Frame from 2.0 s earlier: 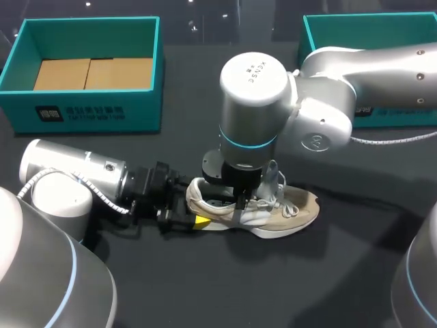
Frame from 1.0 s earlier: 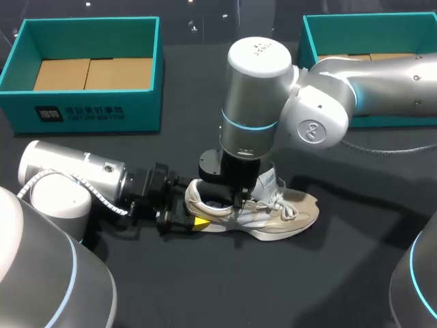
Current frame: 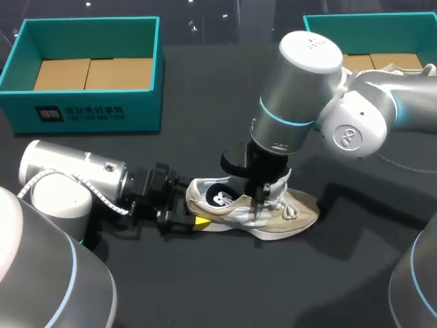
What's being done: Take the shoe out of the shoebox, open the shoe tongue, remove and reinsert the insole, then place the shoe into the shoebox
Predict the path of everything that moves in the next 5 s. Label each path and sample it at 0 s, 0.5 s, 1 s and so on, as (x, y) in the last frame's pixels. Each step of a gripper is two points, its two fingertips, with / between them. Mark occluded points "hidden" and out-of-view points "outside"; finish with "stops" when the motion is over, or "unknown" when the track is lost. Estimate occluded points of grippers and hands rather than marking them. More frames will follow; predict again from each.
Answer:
black and blue insole: (255, 207) (256, 204) (251, 201) (237, 196) (227, 191) (226, 191) (226, 191) (226, 191) (222, 190) (212, 182) (196, 155)
robot's right gripper: (246, 209)/(246, 208) (248, 200)/(248, 199) (240, 191)/(239, 190) (223, 191)/(222, 190) (209, 190)/(208, 185) (215, 192)/(213, 180) (211, 192)/(208, 182) (206, 196)/(203, 188) (197, 194)/(196, 193) (190, 186)/(190, 184) (165, 146)/(165, 144)

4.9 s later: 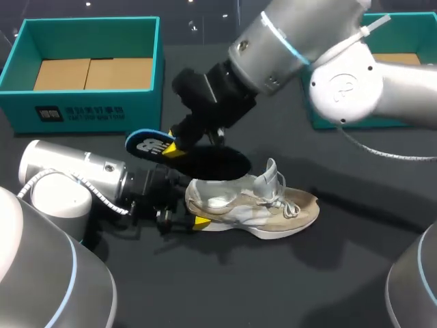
black and blue insole: (192, 158) (212, 145) (233, 142) (248, 143) (264, 150) (276, 159) (281, 165) (286, 171) stops
robot's left gripper: (212, 195)/(209, 222) (212, 195)/(209, 222) (212, 195)/(209, 222) (212, 195)/(209, 222) (212, 195)/(209, 222) (212, 195)/(209, 222) (212, 195)/(209, 222) (211, 195)/(208, 225) (205, 197)/(202, 226) (201, 194)/(197, 222) (197, 190)/(194, 219)
robot's right gripper: (165, 157)/(165, 155) (187, 139)/(187, 137) (206, 125)/(205, 124) (229, 130)/(229, 128) (244, 124)/(244, 123) (267, 136)/(266, 135) (274, 147)/(274, 146) stops

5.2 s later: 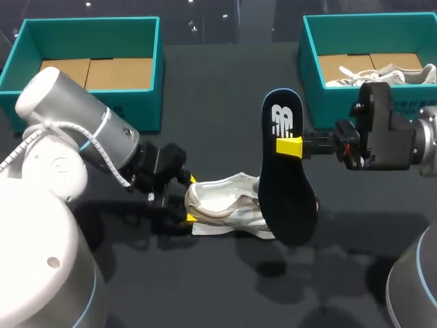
beige and white sneaker: (251, 209) (251, 209) (251, 209) (251, 209) (251, 209) (251, 209) (251, 209) (251, 209) (250, 208) (247, 204) (240, 195)
robot's left gripper: (196, 192)/(194, 222) (195, 187)/(192, 217) (196, 182)/(194, 211) (200, 182)/(198, 211) (212, 172)/(209, 202) (223, 165)/(222, 194) (235, 167)/(235, 190) (239, 179)/(240, 198) (242, 192)/(242, 192) (239, 189)/(239, 190) (238, 182)/(238, 182)

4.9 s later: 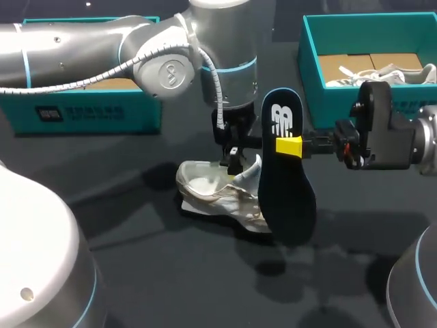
beige and white sneaker: (241, 196) (234, 189) (233, 186) (229, 188) (229, 197) (234, 204) (238, 206) stops
robot's left gripper: (238, 181)/(238, 182) (233, 174)/(233, 174) (238, 164)/(237, 165) (237, 172)/(235, 172) (237, 183)/(236, 183) (242, 192)/(241, 192) (252, 197)/(251, 197) (272, 188)/(251, 189) (273, 168)/(235, 173) (270, 168)/(232, 174) (275, 138)/(240, 153)

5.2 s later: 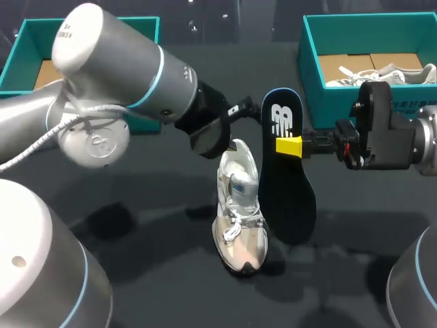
black and blue insole: (287, 172) (290, 168) (296, 161) (292, 147) (284, 140) (274, 137) (265, 137) (258, 138) (253, 136) (252, 134) (246, 131)
robot's left gripper: (269, 129)/(237, 147) (260, 117)/(237, 141) (245, 106)/(231, 132) (232, 107)/(225, 134) (230, 110)/(224, 137) (238, 112)/(232, 139) (241, 110)/(235, 137) (247, 112)/(242, 135) (250, 118)/(247, 131) (251, 121)/(249, 128) (247, 122)/(247, 123)
robot's right gripper: (275, 146)/(275, 145) (275, 146)/(275, 145) (287, 131)/(287, 131) (283, 103)/(283, 103) (270, 105)/(270, 106) (259, 107)/(258, 108) (256, 105)/(256, 106) (247, 106)/(247, 107) (244, 107)/(244, 108) (242, 104)/(242, 106) (243, 102)/(242, 108)

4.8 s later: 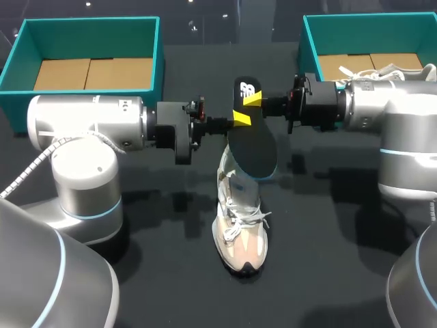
black and blue insole: (252, 132) (238, 131) (218, 128) (221, 122) (223, 107) (220, 87) (215, 80) (214, 89) (220, 109) (227, 109) (227, 111)
robot's left gripper: (249, 124)/(249, 125) (234, 125)/(233, 126) (214, 125)/(214, 128) (216, 121)/(215, 124) (218, 116)/(218, 118) (214, 104)/(215, 106) (214, 94)/(215, 96) (213, 93)/(213, 93) (218, 104)/(218, 103) (224, 100)/(224, 99) (226, 104)/(226, 102)
robot's right gripper: (243, 103)/(242, 105) (250, 102)/(247, 120) (268, 104)/(264, 134) (269, 105)/(265, 134) (270, 105)/(265, 134) (270, 105)/(265, 134) (270, 105)/(265, 134) (270, 105)/(265, 134) (270, 105)/(265, 134) (270, 105)/(265, 134) (270, 99)/(270, 128)

